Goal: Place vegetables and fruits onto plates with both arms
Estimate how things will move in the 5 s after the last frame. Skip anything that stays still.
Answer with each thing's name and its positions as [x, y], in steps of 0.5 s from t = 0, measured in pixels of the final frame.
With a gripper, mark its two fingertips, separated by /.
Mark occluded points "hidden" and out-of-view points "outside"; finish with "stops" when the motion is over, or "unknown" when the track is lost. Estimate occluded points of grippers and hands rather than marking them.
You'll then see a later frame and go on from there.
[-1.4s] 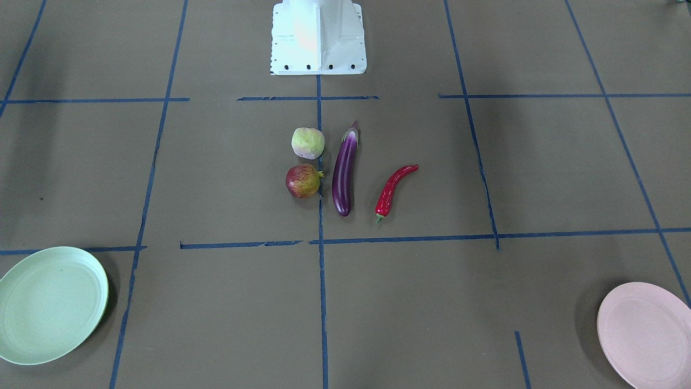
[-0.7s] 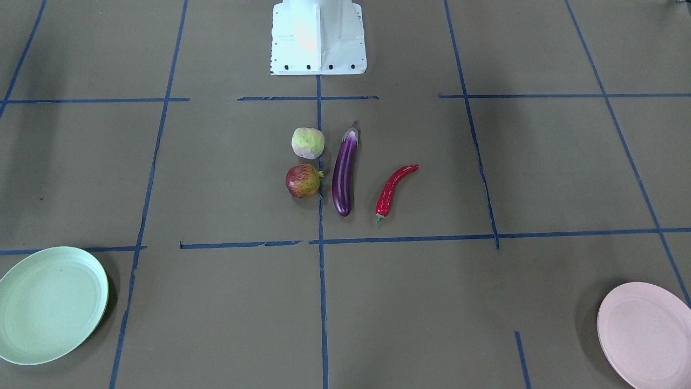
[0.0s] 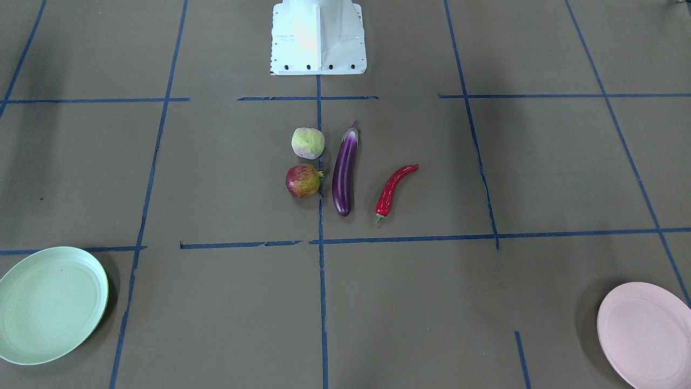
pale green peach: [308, 143] [308, 143] [308, 143] [308, 143] [308, 143] [308, 143] [308, 143] [308, 144] [309, 145] [292, 148] [237, 157]
robot's left gripper: outside outside outside outside outside outside outside outside outside outside/[690, 114] [681, 137]/[642, 131]
robot's right gripper: outside outside outside [2, 143]/outside [120, 155]/[80, 162] [257, 135]/[219, 137] [307, 137]/[273, 133] [317, 139]/[284, 133] [325, 144]/[293, 139] [318, 149]/[292, 144] [275, 138]/[248, 133]

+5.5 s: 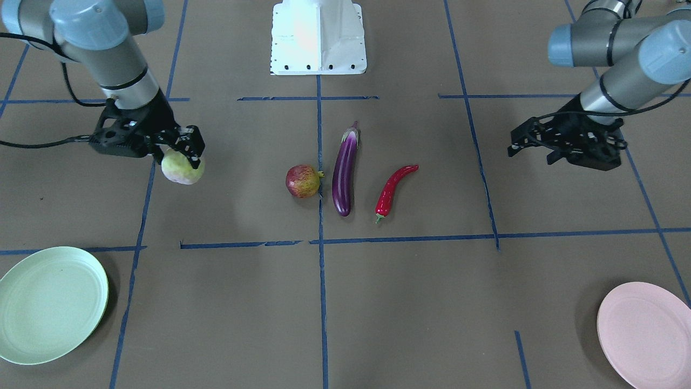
pale green peach: [182, 165] [123, 212] [64, 259] [11, 302] [9, 307] [8, 312] stops
red pomegranate: [303, 180] [303, 180] [303, 180] [303, 180] [303, 180] [303, 180] [303, 180] [303, 180] [291, 187] [264, 200] [227, 217]
purple eggplant: [344, 171] [344, 171] [344, 171] [346, 172] [357, 180] [369, 189] [428, 214] [535, 256] [605, 289] [633, 312] [656, 331]
robot's left gripper: [546, 162]/[510, 154] [441, 157]/[404, 146] [386, 156]/[348, 147] [365, 159]/[331, 153] [357, 164]/[340, 161] [361, 173]/[351, 172] [428, 203]/[419, 202] [544, 238]/[533, 239] [613, 279]/[602, 280] [653, 296]/[642, 297] outside/[660, 322]
robot's right gripper: [195, 167]/[164, 164] [81, 235]/[43, 232] [30, 287]/outside [45, 285]/outside [144, 228]/[102, 226] [232, 180]/[195, 177] [298, 163]/[263, 158] [320, 172]/[286, 164] [314, 179]/[286, 172] [311, 183]/[282, 176] [241, 216]/[210, 206]

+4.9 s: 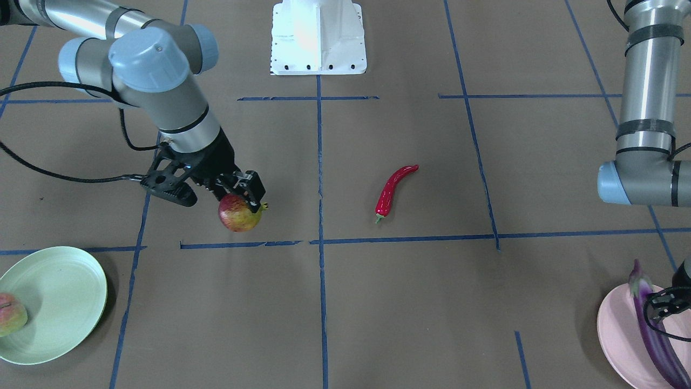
red pomegranate: [241, 212] [151, 243] [62, 275] [12, 287] [21, 279] [26, 281] stops
purple eggplant: [656, 331] [651, 331] [645, 331] stops
red chili pepper: [392, 189] [392, 189] [392, 189] [392, 189] [392, 189] [392, 189] [430, 204] [477, 222] [535, 251] [595, 283] [656, 314]
light green plate: [49, 305] [45, 306] [41, 306] [35, 308] stops
robot's left gripper: [689, 314]/[661, 319] [688, 320]/[641, 330] [564, 283]/[526, 294] [430, 226]/[395, 224] [405, 214]/[373, 203] [399, 210]/[369, 197] [393, 202]/[380, 197] [457, 228]/[445, 226] [620, 281]/[607, 285] outside/[690, 321] outside/[689, 336]
robot's right gripper: [256, 210]/[225, 200] [145, 256]/[111, 248] [56, 290]/[17, 282] [17, 286]/outside [28, 272]/outside [46, 241]/outside [57, 218]/[8, 217] [60, 204]/[12, 201] [63, 186]/[17, 184] [69, 179]/[24, 177] [71, 178]/[26, 176]

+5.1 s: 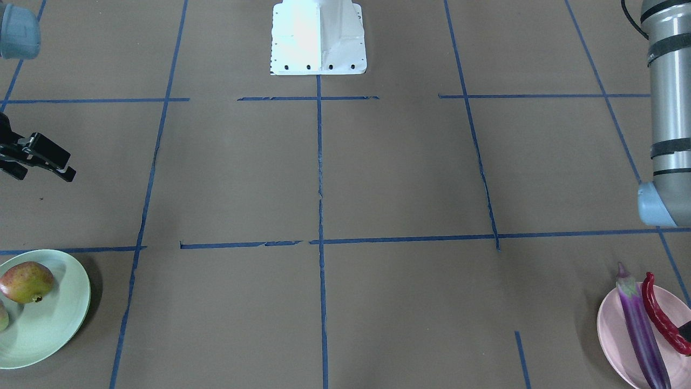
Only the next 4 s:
robot's left gripper: outside/[688, 337] outside outside outside outside outside outside outside outside
robot's right gripper: [71, 177]/[25, 176] [33, 180]/outside outside outside outside outside outside outside outside

